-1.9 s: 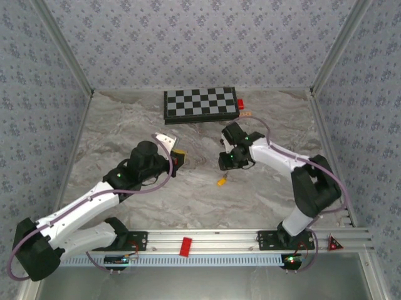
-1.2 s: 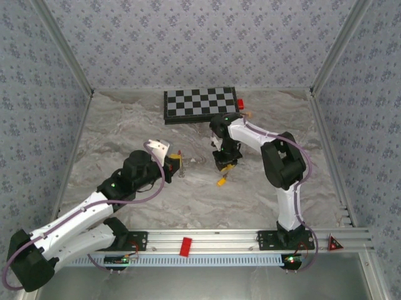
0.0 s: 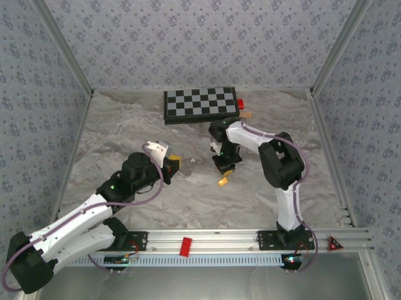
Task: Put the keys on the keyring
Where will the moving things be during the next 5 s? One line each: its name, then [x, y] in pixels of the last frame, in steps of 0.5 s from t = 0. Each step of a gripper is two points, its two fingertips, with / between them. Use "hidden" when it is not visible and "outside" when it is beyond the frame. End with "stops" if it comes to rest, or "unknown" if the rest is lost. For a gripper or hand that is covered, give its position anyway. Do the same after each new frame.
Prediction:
key with yellow tag: [224, 180] [231, 172] hidden [232, 178] hidden hidden hidden [228, 169] stops
robot's right gripper: [225, 175]/[225, 175] [229, 169]/[229, 169] [233, 169]/[233, 169] [233, 172]/[233, 172] [229, 162]/[229, 162] [227, 160]/[227, 160] [225, 162]/[225, 162] [224, 155]/[232, 154] [224, 154]/[229, 153] [224, 162]/[229, 161] [226, 166]/[229, 166]

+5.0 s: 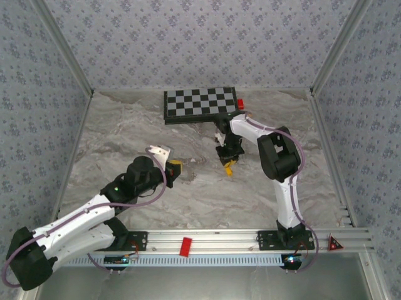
key with yellow tag: [228, 169] [228, 169] [228, 170] [227, 170] [227, 169] hidden hidden hidden [223, 163] stops
robot's right gripper: [226, 166]/[229, 165] [225, 165]/[228, 165] [226, 165]/[226, 165] [226, 164]/[226, 164] [226, 160]/[226, 160] [225, 157]/[225, 157] [222, 157]/[222, 157] [218, 152]/[226, 150] [220, 142]/[228, 140] [213, 154]/[220, 152] [217, 160]/[224, 157]

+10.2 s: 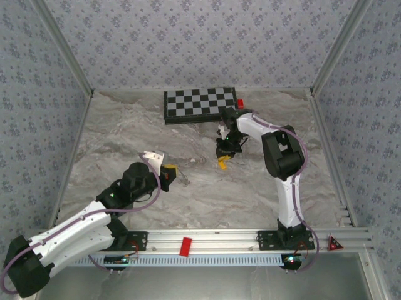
metal keyring with red sleeve: [182, 174] [180, 172] [181, 174] [182, 174] [188, 169] [194, 164] [201, 160] [207, 155] [209, 157] [210, 161] [212, 164]
key with yellow tag: [222, 163] [222, 163] [221, 163] [222, 163] [226, 155] hidden hidden hidden hidden [231, 161] [225, 162]
robot's left gripper: [176, 167]/[176, 167] [176, 167]/[176, 167] [176, 167]/[176, 167] [176, 167]/[176, 167] [181, 163]/[182, 163] [195, 156]/[195, 156] [198, 152]/[198, 152] [205, 147]/[205, 147] [207, 147]/[207, 148] [210, 152]/[210, 153] [212, 156]/[212, 156]
robot's right gripper: [220, 159]/[222, 159] [219, 159]/[222, 159] [220, 159]/[220, 159] [222, 157]/[222, 157] [225, 149]/[225, 149] [237, 142]/[237, 142] [238, 149]/[238, 149] [240, 148]/[240, 148] [237, 151]/[237, 151] [229, 157]/[229, 157] [225, 157]/[225, 157]

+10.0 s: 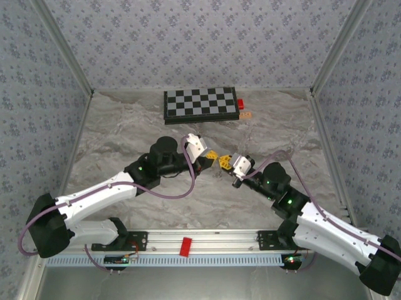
metal keyring with red sleeve: [219, 164] [217, 163] [220, 166] [220, 165] [214, 157] [216, 160] [214, 160] [214, 159] [213, 160] [214, 162] [215, 166]
robot's left gripper: [217, 155]/[217, 156] [217, 156]/[217, 156] [217, 156]/[218, 156] [218, 155]/[218, 156] [213, 150]/[213, 150] [213, 149]/[213, 150] [213, 149]/[213, 150] [212, 149]/[213, 150] [213, 149]/[213, 149] [211, 148]/[213, 151] [206, 151]/[209, 156]
robot's right gripper: [220, 160]/[220, 160] [225, 156]/[225, 156] [223, 157]/[223, 157] [222, 159]/[226, 154] [234, 150]/[240, 146] [224, 146]/[228, 142] [218, 150]/[220, 146] [216, 151]/[218, 148] [215, 150]/[215, 150] [216, 153]/[216, 153] [214, 158]/[214, 158]

